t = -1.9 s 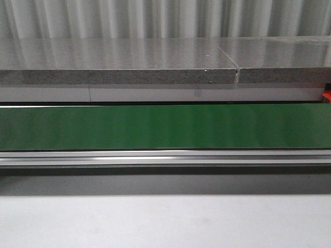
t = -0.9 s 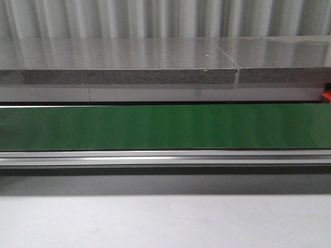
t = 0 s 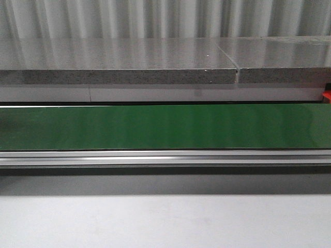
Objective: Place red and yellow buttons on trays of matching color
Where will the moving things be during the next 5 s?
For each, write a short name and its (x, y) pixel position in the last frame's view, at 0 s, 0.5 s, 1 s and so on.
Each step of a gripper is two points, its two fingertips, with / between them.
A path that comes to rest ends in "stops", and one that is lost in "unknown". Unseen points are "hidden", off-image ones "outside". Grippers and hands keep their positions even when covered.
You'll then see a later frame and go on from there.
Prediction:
red push button: hidden hidden hidden (2, 105) (14, 104) (29, 104) (44, 104) (58, 104) (72, 104) (89, 104) (105, 104)

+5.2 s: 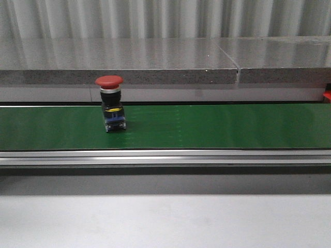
red push button: (111, 104) (126, 104) (143, 103) (158, 103) (172, 103) (188, 103) (204, 103) (219, 102) hidden hidden hidden
yellow push button: hidden hidden (0, 112) (4, 107) (14, 106) (28, 106) (44, 105) (58, 105) (74, 105) (89, 105) (105, 105)
black gripper: outside outside outside outside outside (259, 47)/(291, 43) (219, 76)/(264, 67) (208, 100)/(238, 97) outside outside outside

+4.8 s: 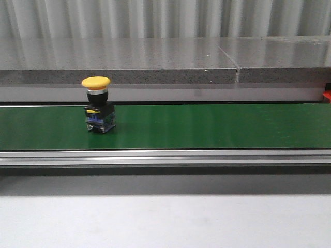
yellow push button: (99, 105) (115, 105) (131, 104) (147, 104) (164, 104) (182, 104) (199, 104) (215, 104) (230, 96) (238, 73) hidden
black gripper: outside outside outside outside outside outside (252, 87)/(286, 83) (230, 96)/(256, 92) (221, 93)/(235, 92) (228, 68)/(242, 68) outside

